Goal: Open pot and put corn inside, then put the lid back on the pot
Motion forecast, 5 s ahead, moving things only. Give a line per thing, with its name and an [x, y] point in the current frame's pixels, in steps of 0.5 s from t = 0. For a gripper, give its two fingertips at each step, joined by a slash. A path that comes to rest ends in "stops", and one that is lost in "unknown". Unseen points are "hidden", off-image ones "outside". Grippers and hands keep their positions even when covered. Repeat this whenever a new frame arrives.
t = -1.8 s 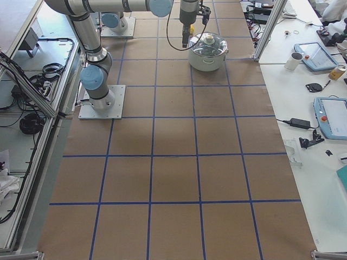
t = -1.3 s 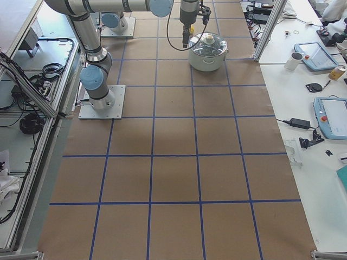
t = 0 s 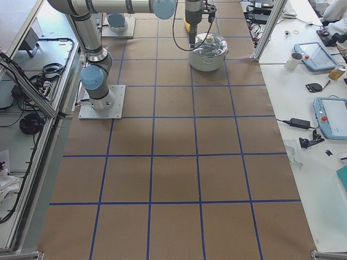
robot's left gripper: outside outside outside [186, 8]/[197, 8] [186, 17]/[197, 16] [185, 22]/[196, 22] [183, 26]/[193, 26] [182, 28]/[192, 27] [184, 29]/[191, 29] [187, 28]/[192, 27] [189, 24]/[193, 24]
robot's right gripper: [194, 37]/[193, 48] [195, 37]/[194, 49] [196, 37]/[195, 48] [196, 37]/[195, 49] [196, 37]/[195, 49] [202, 37]/[201, 48] [215, 30]/[212, 40] [217, 30]/[213, 40] [214, 34]/[212, 44] [209, 36]/[208, 46] [209, 36]/[208, 44]

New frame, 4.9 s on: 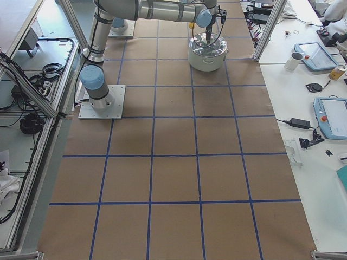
glass pot lid: [209, 44] [209, 44] [209, 42] [209, 40] [202, 44] [196, 48] [194, 50] stops
yellow corn cob: [191, 23] [191, 21] [193, 19] [195, 18] [198, 21] [200, 24] [202, 27] [203, 30] [205, 32] [206, 34] [207, 35]
robot's left gripper: [189, 25]/[193, 25] [190, 22]/[194, 22] [191, 20]/[195, 20] [193, 19]/[198, 19] [196, 19]/[201, 19] [198, 23]/[203, 22] [198, 29]/[203, 28] [201, 33]/[206, 32] [203, 38]/[208, 37] [204, 41]/[209, 40] [205, 42]/[210, 41]
robot's right gripper: [209, 36]/[208, 44] [209, 38]/[209, 44] [210, 37]/[209, 42] [210, 30]/[210, 35] [205, 32]/[204, 38] [196, 38]/[196, 44] [195, 41]/[195, 47] stops

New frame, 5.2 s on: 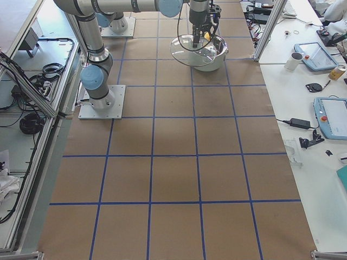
glass pot lid: [194, 50] [194, 50] [194, 50] [194, 50] [194, 50] [194, 50] [194, 50] [202, 49] [210, 44] [209, 37] [207, 33]
yellow corn cob: [207, 36] [207, 36] [208, 37] [208, 38] [209, 38] [209, 42] [210, 49] stops
robot's left gripper: [205, 44]/[210, 43] [205, 45]/[210, 44] [204, 47]/[209, 46] [206, 47]/[211, 46] [207, 47]/[213, 46] [205, 46]/[216, 43] [205, 44]/[218, 41] [213, 29]/[225, 26] [212, 6]/[220, 7] outside outside
robot's right gripper: [195, 41]/[195, 47] [195, 41]/[195, 47] [195, 41]/[196, 47] [195, 41]/[196, 47] [195, 41]/[196, 47] [195, 41]/[196, 47] [196, 41]/[196, 47] [203, 41]/[203, 47] [211, 36]/[211, 41] [208, 28]/[208, 33] [208, 26]/[207, 31]

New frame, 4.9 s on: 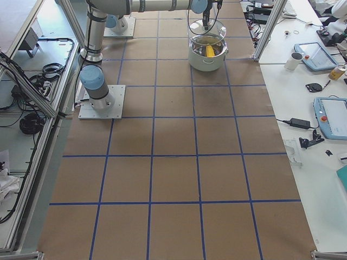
glass pot lid: [207, 32] [209, 37] [210, 41] [209, 42] stops
robot's right gripper: [207, 26]/[206, 31] [211, 29]/[211, 34] [211, 35]/[212, 40] [211, 35]/[211, 40] [210, 36]/[210, 41] stops

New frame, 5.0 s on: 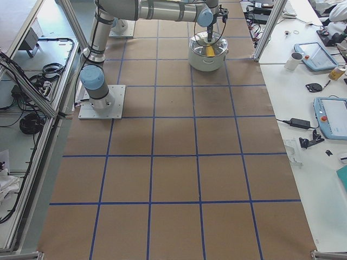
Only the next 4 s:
robot's right gripper: [209, 37]/[209, 43] [209, 38]/[209, 43] [208, 39]/[208, 44] [209, 35]/[209, 43] [207, 30]/[208, 41] [188, 33]/[188, 44] stops

